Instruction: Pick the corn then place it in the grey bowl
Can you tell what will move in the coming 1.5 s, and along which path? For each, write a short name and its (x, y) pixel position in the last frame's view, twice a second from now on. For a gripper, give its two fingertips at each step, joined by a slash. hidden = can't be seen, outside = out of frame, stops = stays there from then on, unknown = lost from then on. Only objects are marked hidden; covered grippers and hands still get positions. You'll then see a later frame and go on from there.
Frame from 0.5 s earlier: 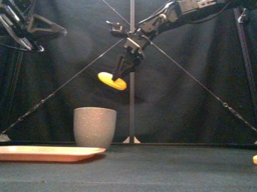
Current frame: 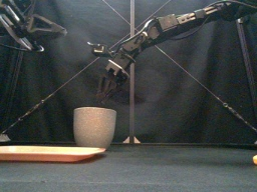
left gripper: (67, 31)/(65, 33) (66, 29)/(64, 31) (66, 25)/(64, 27) (66, 21)/(65, 23)
right gripper: (98, 100)/(103, 103) (116, 58)/(120, 64) (148, 33)/(149, 44) (190, 20)/(187, 36)

